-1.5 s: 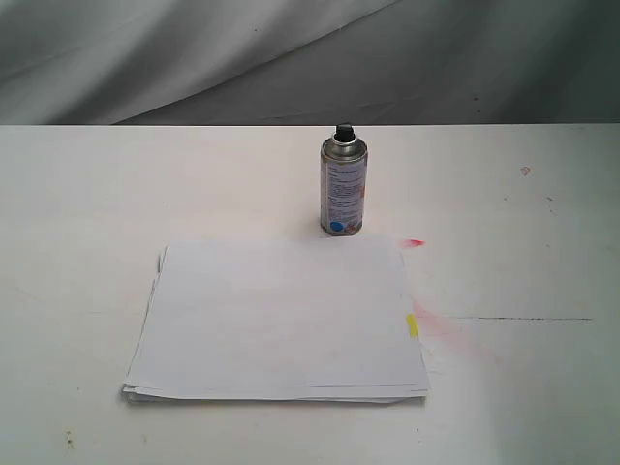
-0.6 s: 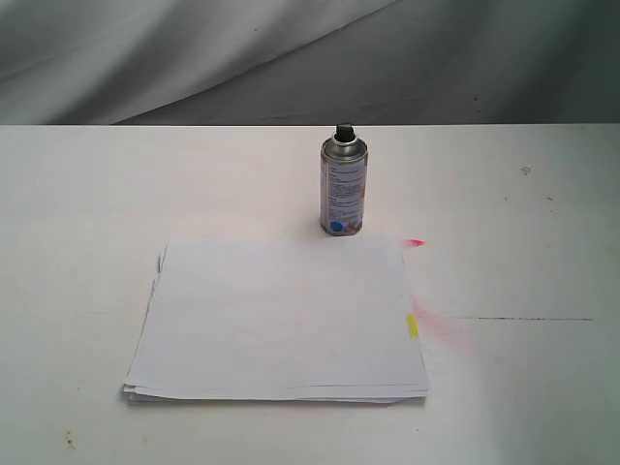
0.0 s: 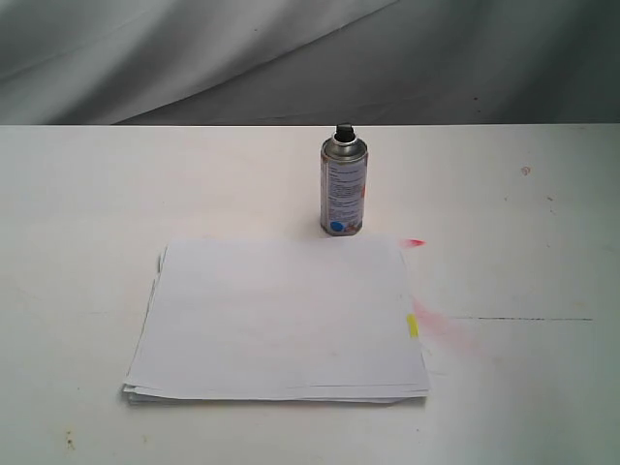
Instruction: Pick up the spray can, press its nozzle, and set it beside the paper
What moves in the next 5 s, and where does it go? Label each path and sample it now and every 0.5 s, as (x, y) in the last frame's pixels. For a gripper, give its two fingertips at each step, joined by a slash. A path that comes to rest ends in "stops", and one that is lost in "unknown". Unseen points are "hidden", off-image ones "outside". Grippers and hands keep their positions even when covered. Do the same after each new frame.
spray can: (344, 183) (344, 183) (344, 183) (344, 183) (344, 183) (344, 183) (344, 183) (344, 183) (345, 162) (361, 142) (399, 168)
right gripper: outside outside (422, 189)/(429, 186) (373, 224)/(393, 219) (342, 237)/(426, 231) (325, 218)/(399, 214) (303, 186)/(376, 184) (308, 190)/(367, 187) (315, 168)/(369, 165) (333, 153)/(388, 143) (357, 211)/(395, 168)

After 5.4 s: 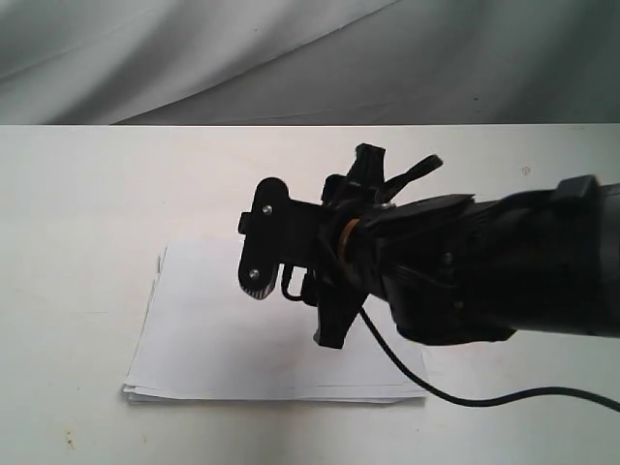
left gripper: outside outside outside outside outside (194, 194)/(194, 186) (204, 212)/(204, 205) (235, 221)/(236, 214) (249, 219)/(250, 211) stops
right gripper: (334, 274)/(337, 189) (344, 271)/(351, 191) stops

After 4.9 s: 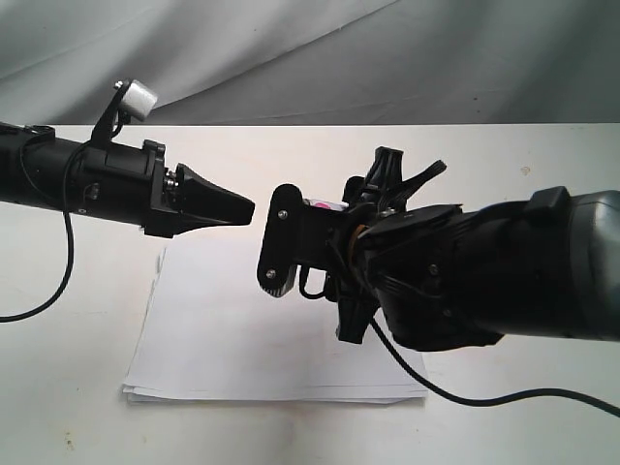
spray can: (344, 233) (344, 233) (352, 238) (354, 238) (354, 238) (347, 239) (342, 239) (336, 242) (358, 199) (430, 187) (463, 171)
left gripper: (251, 216)/(252, 208) (262, 222)/(263, 214) (279, 237)/(280, 230) (284, 238)/(285, 231) (285, 236)/(286, 230) (284, 220)/(286, 212) (225, 169)/(227, 160) (171, 200)/(172, 191) (171, 200)/(172, 192) (175, 206)/(176, 197) (177, 209)/(178, 201)
right gripper: (347, 269)/(355, 189) (347, 269)/(355, 189) (355, 273)/(363, 193) (356, 274)/(365, 194) (356, 274)/(365, 194) (350, 275)/(356, 194) (346, 275)/(351, 195) (338, 279)/(343, 199) (334, 233)/(376, 176) (390, 209)/(461, 178) (420, 189)/(501, 176)

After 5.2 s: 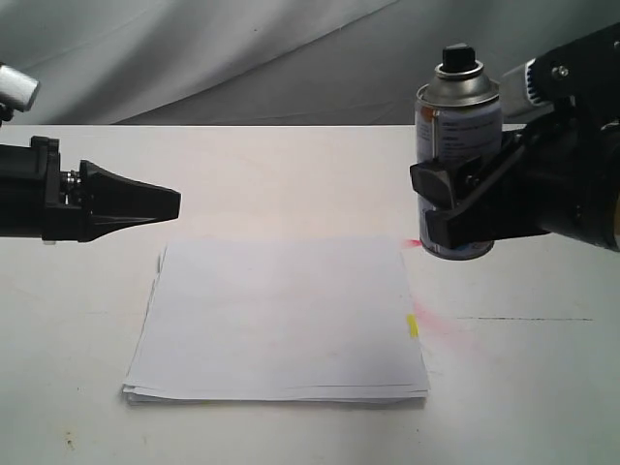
spray can: (457, 159) (477, 94) (463, 142) (449, 190) (449, 198) (449, 206) (449, 212) (449, 217) (449, 221) stops
right gripper: (415, 178)/(496, 170) (435, 109)/(513, 105) (427, 152)/(493, 150) (418, 194)/(473, 195) (419, 203)/(473, 203) (419, 210)/(473, 210) (419, 214)/(474, 214) (437, 179)/(496, 179) (469, 118)/(531, 117) (487, 81)/(552, 79) outside

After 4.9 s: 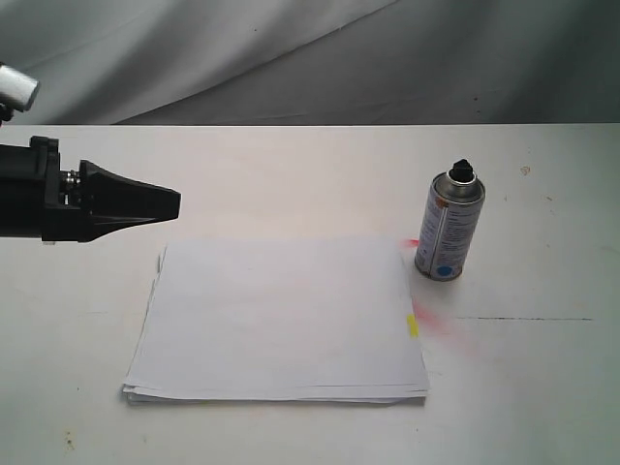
left gripper: (177, 209)/(178, 201) (177, 209)/(178, 201) (177, 209)/(178, 201) (177, 208)/(178, 199) (126, 153)/(126, 143) outside outside outside outside outside outside

